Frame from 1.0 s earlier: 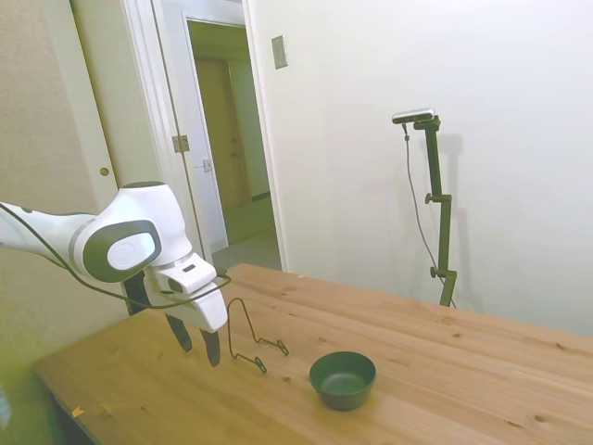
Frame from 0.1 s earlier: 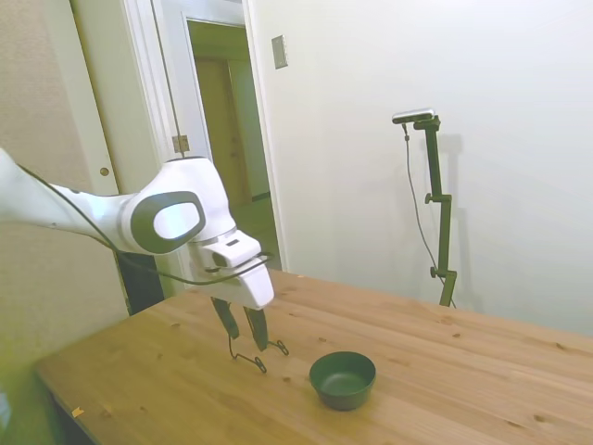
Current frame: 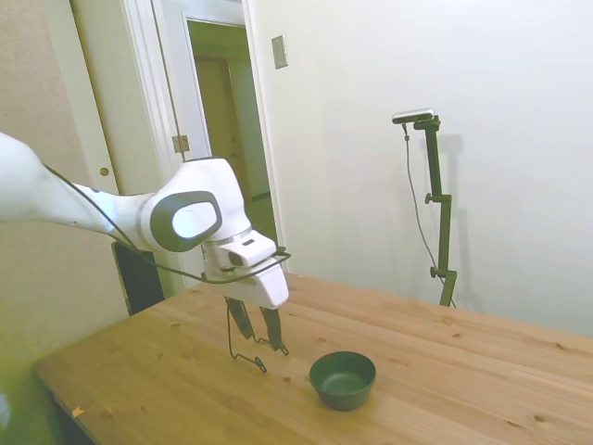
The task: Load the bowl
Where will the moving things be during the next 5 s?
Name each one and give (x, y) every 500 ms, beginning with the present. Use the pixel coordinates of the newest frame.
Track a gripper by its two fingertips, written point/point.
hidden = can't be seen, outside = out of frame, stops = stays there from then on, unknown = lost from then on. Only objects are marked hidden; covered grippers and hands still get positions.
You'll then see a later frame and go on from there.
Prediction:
dark green bowl: (343, 380) (343, 380) (343, 380) (343, 380) (343, 380) (342, 380) (340, 378) (313, 356) (285, 335) (262, 315) (258, 306)
gripper: (273, 345)/(247, 335) (311, 345)/(284, 335) (340, 354)/(312, 344) (338, 359)/(310, 350) (339, 369)/(311, 359) (334, 369)/(307, 359) (328, 365)/(310, 358) (320, 361)/(314, 358) (305, 349)/(305, 349) (238, 292)/(238, 292) (243, 282)/(243, 282)

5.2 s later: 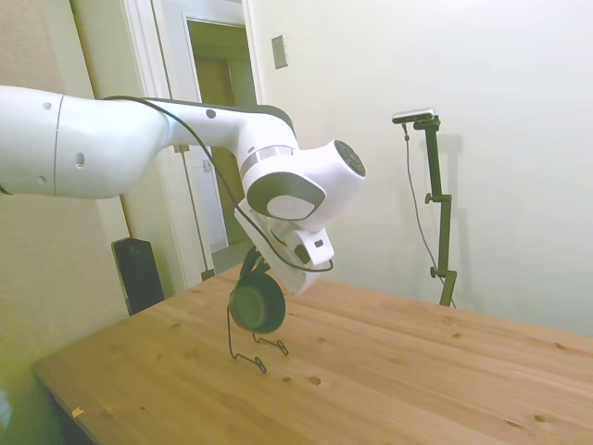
dark green bowl: (257, 302) (251, 304) (248, 309) (253, 316) (253, 321) (253, 326) (253, 324) (251, 325) (250, 323) (252, 327) (254, 331)
gripper: (244, 278)/(244, 278) (240, 280)/(240, 280) (238, 285)/(238, 285) (241, 293)/(241, 293) (242, 299)/(242, 299) (241, 306)/(241, 306) (241, 301)/(241, 301) (241, 302)/(241, 302) (240, 299)/(240, 299) (243, 307)/(243, 307) (245, 310)/(245, 310)

